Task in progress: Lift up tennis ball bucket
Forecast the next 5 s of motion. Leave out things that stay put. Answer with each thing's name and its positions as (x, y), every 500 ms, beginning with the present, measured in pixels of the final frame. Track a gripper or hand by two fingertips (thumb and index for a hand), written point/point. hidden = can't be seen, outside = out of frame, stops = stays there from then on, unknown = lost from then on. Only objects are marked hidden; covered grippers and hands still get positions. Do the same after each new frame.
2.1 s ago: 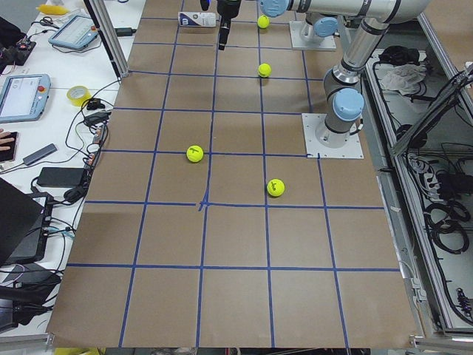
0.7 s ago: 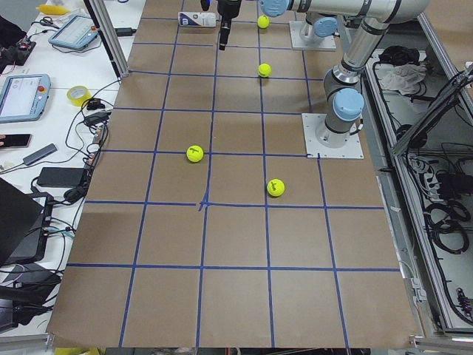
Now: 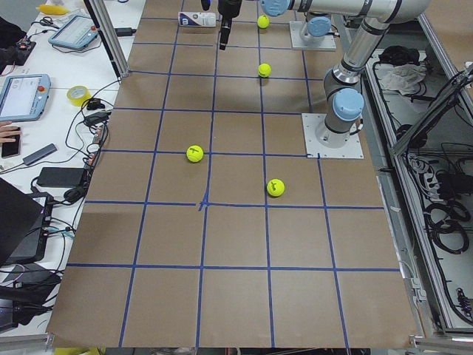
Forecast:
clear tennis ball can with white label: (197, 19) (197, 19) (197, 19) (197, 19) (197, 19) (197, 18) (197, 18) (197, 28) (197, 40) (199, 53) (201, 66)
human hand: (11, 123)/(18, 128) (8, 124)/(16, 129) (5, 125)/(13, 130) (2, 129)/(13, 133) (2, 136)/(17, 139) (5, 133)/(16, 138) (8, 130)/(16, 136) (5, 132)/(13, 140) (2, 134)/(11, 143) stops
robot's right gripper: outside (186, 4)/outside (182, 19)/(185, 10) (183, 26)/(184, 17) (185, 27)/(185, 18) (185, 23)/(186, 16) (183, 26)/(181, 18) (186, 38)/(181, 32) (193, 53)/(183, 48) (201, 68)/(188, 65) (209, 79)/(195, 79)

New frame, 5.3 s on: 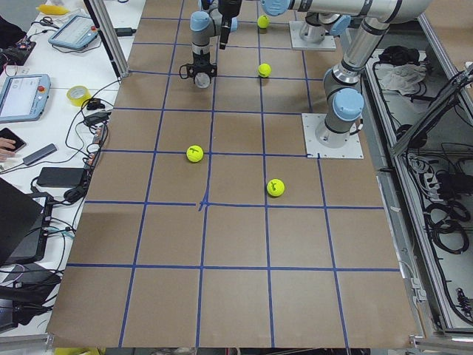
human hand: (1, 136)/(15, 142) (1, 135)/(10, 140) (1, 135)/(5, 138) outside outside outside outside outside outside outside outside
robot's left gripper: (222, 50)/(224, 34) (222, 50)/(224, 34) (222, 50)/(224, 34) (222, 50)/(224, 34) (222, 50)/(224, 34) (220, 54)/(222, 38) (214, 72)/(215, 56) (212, 83)/(212, 66) (205, 92)/(207, 75) (206, 85)/(206, 75) (204, 76)/(204, 76)
robot's right gripper: (210, 83)/(197, 84) (211, 87)/(197, 86) (212, 88)/(198, 88) (214, 87)/(196, 86) (208, 77)/(190, 75) (196, 53)/(180, 49) (200, 21)/(186, 16) outside outside outside outside

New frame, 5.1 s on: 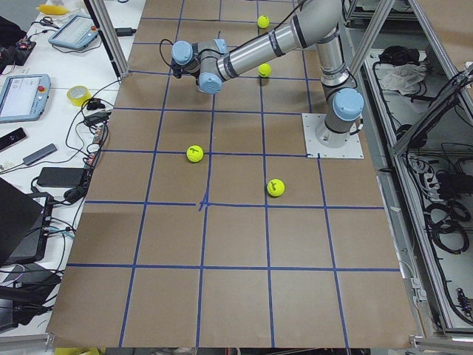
clear tennis ball can with white label: (205, 80) hidden hidden hidden hidden hidden hidden (188, 72) (189, 79) (192, 84) (192, 84)
robot's left gripper: (204, 76)/(204, 76) (203, 84)/(202, 76) (205, 86)/(202, 69) (207, 80)/(204, 67) (205, 70)/(204, 67) (199, 55)/(199, 54) (193, 52)/(192, 51) (190, 58)/(190, 57) (191, 65)/(191, 64) (194, 69)/(194, 68) (193, 72)/(194, 65)

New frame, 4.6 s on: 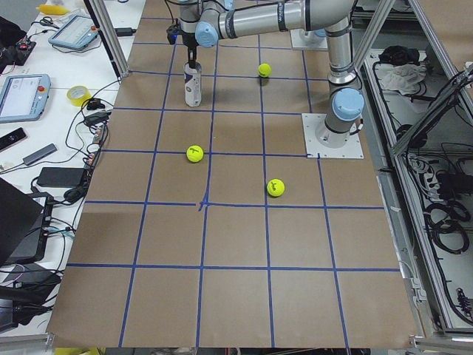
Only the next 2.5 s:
robot's left gripper: (194, 70)/(194, 69) (193, 70)/(193, 61) (193, 48)/(195, 35) (219, 46)/(219, 33) (225, 51)/(226, 36) (221, 51)/(222, 36)

